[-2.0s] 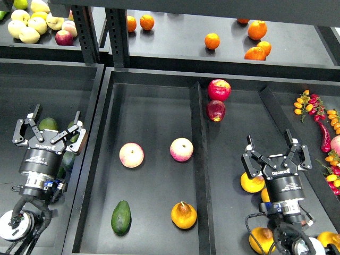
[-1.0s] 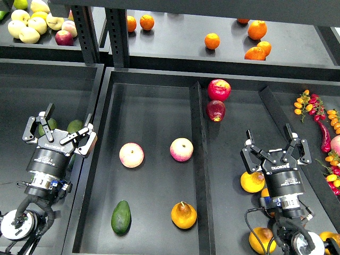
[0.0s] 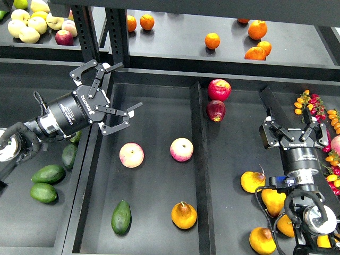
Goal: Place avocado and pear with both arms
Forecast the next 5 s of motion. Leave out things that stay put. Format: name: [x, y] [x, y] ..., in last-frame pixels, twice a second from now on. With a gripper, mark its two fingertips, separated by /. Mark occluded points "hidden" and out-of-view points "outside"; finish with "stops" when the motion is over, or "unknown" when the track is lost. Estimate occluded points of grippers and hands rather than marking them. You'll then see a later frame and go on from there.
robot's left gripper: [125, 71]/[145, 106] [151, 127]/[144, 161] [148, 178]/[129, 204] [143, 212]/[118, 232] [134, 211]/[108, 227] [131, 211]/[104, 225] [131, 209]/[105, 222] [130, 211]/[104, 223] [129, 213]/[103, 225] [131, 215]/[105, 226] [130, 219]/[103, 229]
robot's right gripper: [302, 114]/[270, 113] [316, 111]/[282, 111] [323, 112]/[289, 110] [322, 114]/[288, 113] [321, 115]/[288, 113] [320, 115]/[287, 113] stops

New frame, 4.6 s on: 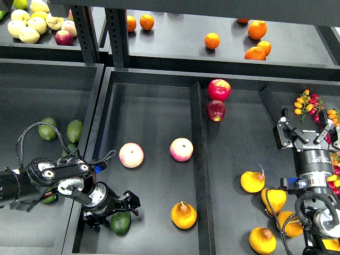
green avocado: [121, 217] [118, 215] [116, 212] [112, 202] [101, 164] [60, 159] [47, 170] [46, 175] [48, 178] [52, 183] [63, 180]
robot's left gripper: [131, 215]/[105, 227] [128, 220]/[104, 228] [116, 216]/[107, 219] [113, 210]/[107, 212] [107, 169]/[101, 172] [54, 160]/[47, 164] [45, 172]/[36, 177] [49, 179]/[38, 186] [50, 180]/[32, 192] [50, 177]/[27, 192] [49, 175]/[24, 191]
robot's right gripper: [318, 116]/[285, 113] [318, 116]/[285, 113] [319, 115]/[286, 112] [322, 113]/[288, 111] [322, 113]/[288, 111] [322, 113]/[288, 111] [322, 113]/[288, 111] stops

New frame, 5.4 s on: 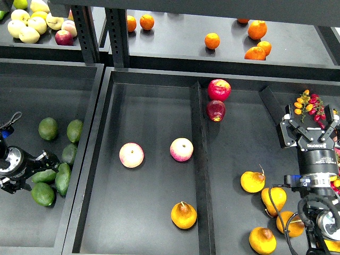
robot's left gripper: [50, 174]/[24, 190] [53, 174]/[27, 190] [55, 174]/[30, 190] [62, 174]/[37, 190] [67, 175]/[42, 191] [73, 173]/[48, 190] [75, 175]/[50, 192] [75, 176]/[50, 192] [75, 176]/[50, 193] [76, 177]/[51, 193] [76, 179]/[51, 196]
robot's right gripper: [324, 110]/[289, 108] [296, 93]/[264, 111] [241, 104]/[227, 137] [191, 149]/[196, 184] [202, 169]/[211, 201] [198, 185]/[210, 212] [188, 194]/[200, 222] [185, 193]/[196, 220] [184, 194]/[192, 218] [181, 202]/[187, 219] [183, 212]/[183, 212]

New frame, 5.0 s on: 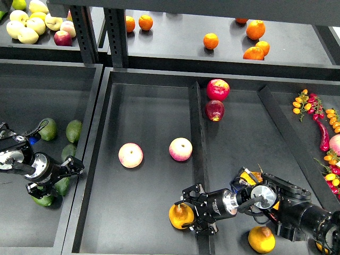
yellow pear: [181, 216] [180, 197] [183, 179] [214, 171] [220, 178] [227, 202] [226, 204] [225, 200] stops
robot's left gripper: [76, 180]/[51, 196] [76, 179]/[51, 196] [76, 178]/[51, 194] [78, 176]/[53, 192] [78, 176]/[54, 193] [78, 176]/[53, 193] [78, 175]/[54, 192] [78, 169]/[54, 186] [85, 137]/[67, 159] [115, 93]/[110, 123] [127, 94]/[135, 124]
robot's right gripper: [184, 212]/[184, 212] [187, 189]/[187, 189] [200, 164]/[200, 165] [229, 172]/[229, 173] [237, 191]/[237, 192] [236, 198]/[236, 203] [234, 193]/[236, 209] [239, 184]/[243, 213] [255, 161]/[256, 191] [247, 128]/[238, 156] [227, 106]/[205, 127]

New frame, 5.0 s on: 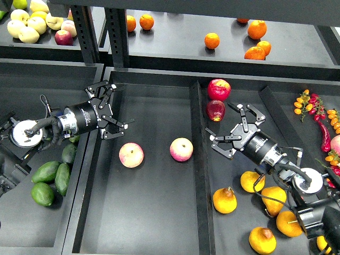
robot's left gripper: [127, 93]/[136, 123] [115, 75]/[135, 100] [100, 83]/[123, 104] [80, 81]/[108, 98] [76, 118]/[103, 134] [82, 124]/[109, 141] [79, 114]/[108, 131] [80, 111]/[109, 129] [81, 112]/[111, 130] [85, 113]/[114, 132] [79, 113]/[109, 130]
robot's right gripper: [224, 107]/[203, 128] [218, 105]/[194, 123] [249, 95]/[220, 106] [258, 93]/[228, 103] [251, 124]/[223, 135] [249, 135]/[221, 145] [247, 125]/[218, 137] [252, 117]/[221, 129] [251, 115]/[220, 127] [252, 114]/[221, 126] [256, 113]/[224, 125]

